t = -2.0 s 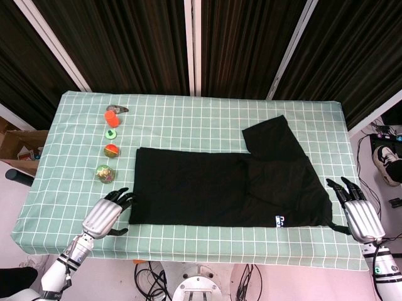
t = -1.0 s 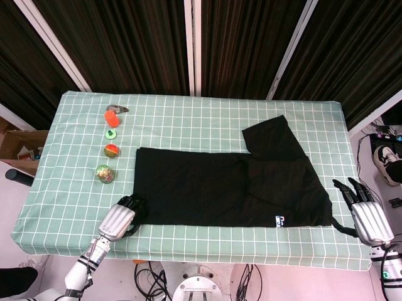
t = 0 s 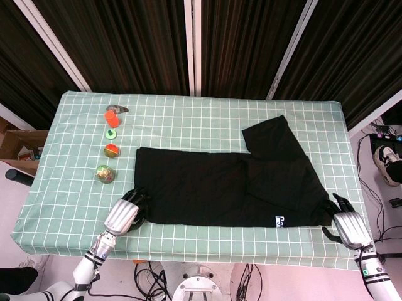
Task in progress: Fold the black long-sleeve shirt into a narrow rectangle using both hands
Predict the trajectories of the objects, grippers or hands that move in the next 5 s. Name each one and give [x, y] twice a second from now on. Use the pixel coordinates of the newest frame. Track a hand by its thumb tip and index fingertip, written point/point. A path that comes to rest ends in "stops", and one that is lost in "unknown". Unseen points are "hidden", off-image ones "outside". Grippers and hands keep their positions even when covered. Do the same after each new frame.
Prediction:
black shirt: [235, 184] [233, 184] [219, 189] [217, 202] [217, 206] [218, 206] [218, 206] [218, 206] [218, 206] [218, 207] [215, 208]
left robot hand: [144, 216]/[150, 198] [140, 213]/[145, 196] [124, 221]/[126, 202] [119, 235]/[122, 214] [117, 235]/[119, 212] [109, 222]/[107, 192] [107, 218]/[104, 188] [104, 219]/[101, 189] [103, 219]/[99, 189] stops
right robot hand: [322, 227]/[322, 204] [320, 221]/[317, 204] [308, 224]/[305, 208] [312, 240]/[308, 224] [312, 239]/[309, 217] [311, 203]/[304, 172] [278, 163]/[269, 141] [253, 146]/[248, 132] [254, 145]/[249, 133] [255, 147]/[250, 135] [255, 169]/[249, 156]

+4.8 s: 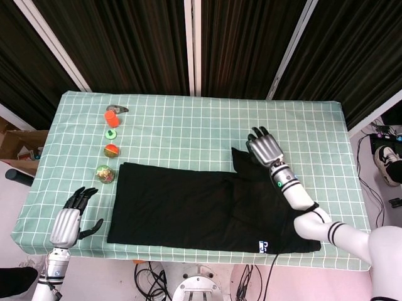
left robot hand: [102, 219]/[97, 189] [102, 220]/[98, 191] [102, 220]/[97, 191] [102, 219]/[96, 190] [100, 220]/[95, 190] [99, 219]/[94, 189] [99, 211]/[96, 182] [103, 202]/[108, 174] [107, 199]/[120, 173] [111, 202]/[123, 174] [118, 201]/[130, 175]
right robot hand: [253, 156]/[247, 143] [259, 189]/[253, 176] [268, 210]/[260, 190] [270, 206]/[259, 179] [259, 200]/[250, 176] [267, 204]/[260, 181] [282, 218]/[277, 199] [301, 217]/[296, 191] [315, 207]/[310, 170] [319, 208]/[317, 168] [320, 210]/[320, 171]

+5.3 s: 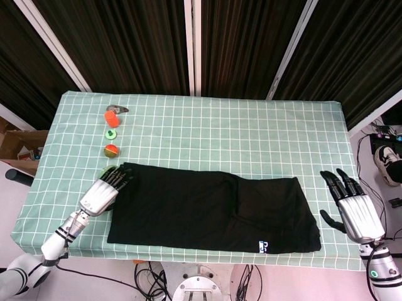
black shirt: [212, 211] [212, 211] [212, 211] [213, 211] [214, 211] [212, 210] [196, 206] [168, 197] [193, 199] [208, 201] [209, 201]
green drink can: [109, 174] [113, 174] [120, 172] [123, 172] [124, 171] [130, 167] [149, 152] [171, 145] [181, 144] stops
left robot hand: [120, 202]/[133, 177] [127, 200]/[139, 178] [130, 199]/[143, 177] [131, 197]/[143, 178] [130, 195]/[139, 179] [126, 192]/[135, 177] [111, 183]/[121, 169] [89, 169]/[96, 156] [161, 168]/[177, 149] [217, 182]/[226, 165] [234, 186]/[242, 170]
right robot hand: [320, 211]/[320, 172] [322, 212]/[323, 173] [325, 213]/[327, 174] [324, 213]/[326, 174] [324, 213]/[326, 174] [325, 212]/[328, 173] [328, 209]/[332, 171] [332, 209]/[339, 170] [345, 206]/[358, 168] [350, 207]/[364, 168] [349, 208]/[362, 169]

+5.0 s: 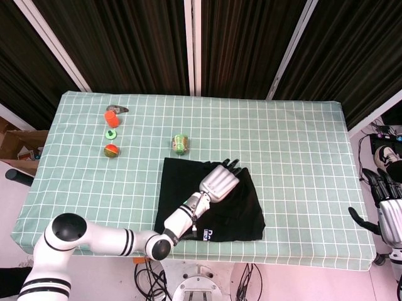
left robot hand: [234, 186]/[242, 170] [246, 187]/[252, 172] [219, 195]/[238, 157] [144, 193]/[152, 154] [127, 202]/[132, 163] [128, 203]/[133, 164] [131, 202]/[135, 164] [131, 202]/[136, 164] [129, 202]/[135, 165] [127, 203]/[133, 167] [131, 201]/[139, 167]
right robot hand: [349, 208]/[362, 169] [351, 209]/[364, 171] [336, 213]/[342, 176] [271, 203]/[256, 181] [225, 197]/[210, 181] [226, 208]/[211, 194] [249, 225]/[234, 212] [259, 230]/[247, 217] [259, 228]/[247, 213] [257, 235]/[243, 222] [276, 242]/[260, 228]

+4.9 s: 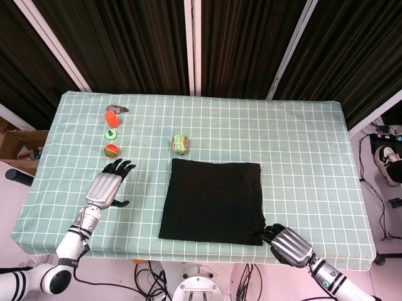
black shirt: [213, 203] [213, 203] [213, 202] [215, 202] [215, 202] [206, 200] [176, 193] [173, 191] [185, 192] [187, 193] [188, 194]
left robot hand: [129, 202]/[136, 166] [138, 199]/[151, 172] [163, 207]/[177, 188] [174, 206]/[188, 191] [172, 201]/[180, 187] [166, 197]/[173, 186] [136, 191]/[143, 176] [149, 188]/[157, 174] [191, 194]/[198, 182] [205, 195]/[215, 179] [203, 200]/[221, 171]
right robot hand: [271, 248]/[256, 235] [296, 219]/[279, 201] [305, 212]/[290, 191] [306, 211]/[290, 190] [305, 211]/[290, 190] [305, 210]/[289, 189] [305, 209]/[290, 188] [310, 210]/[295, 189] [316, 211]/[303, 189] stops

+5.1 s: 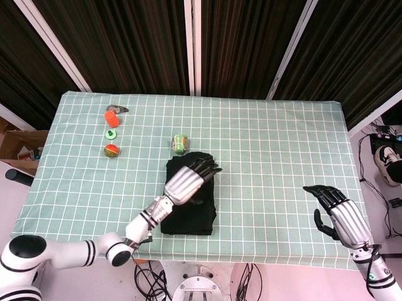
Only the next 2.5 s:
left robot hand: [203, 201]/[222, 169] [141, 185]/[144, 150] [121, 196]/[120, 161] stops
right robot hand: [317, 209]/[303, 187] [273, 198]/[253, 183] [198, 184]/[182, 172] [201, 187]/[190, 175] [213, 223]/[197, 212] [219, 238]/[200, 228]

